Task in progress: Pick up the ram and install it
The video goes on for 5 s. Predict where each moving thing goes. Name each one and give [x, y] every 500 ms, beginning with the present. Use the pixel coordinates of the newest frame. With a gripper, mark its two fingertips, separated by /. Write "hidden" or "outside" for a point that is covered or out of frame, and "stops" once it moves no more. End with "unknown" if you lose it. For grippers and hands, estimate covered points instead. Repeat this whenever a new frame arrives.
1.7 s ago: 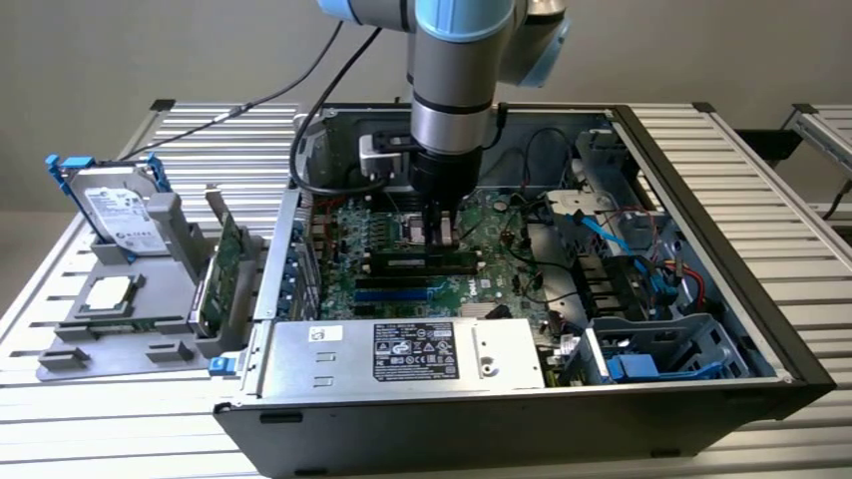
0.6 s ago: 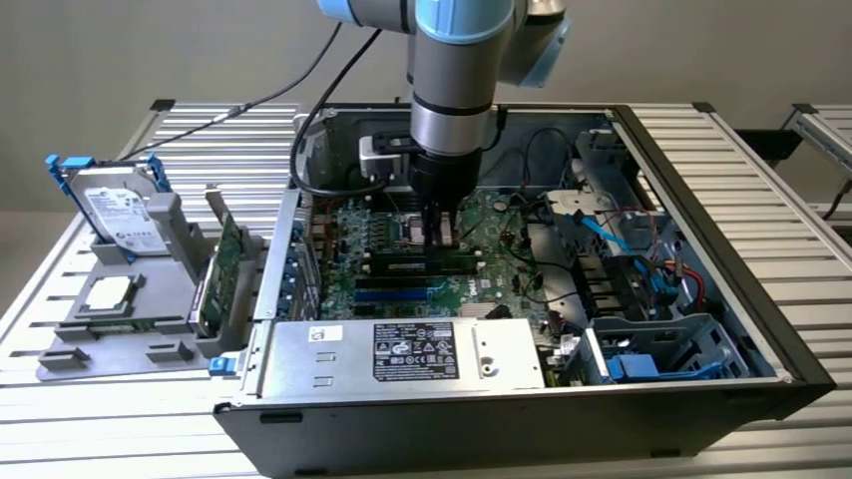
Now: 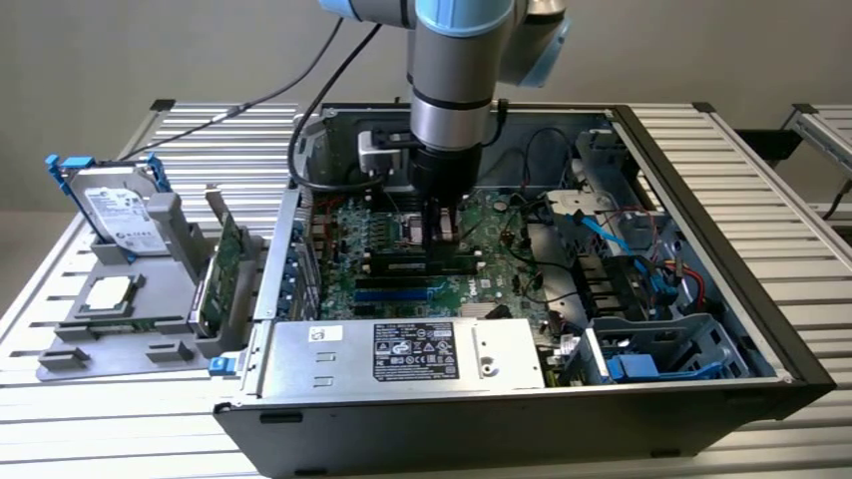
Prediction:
gripper: [429, 248]/[433, 268] [428, 242]/[432, 262] [428, 238]/[431, 254] stops

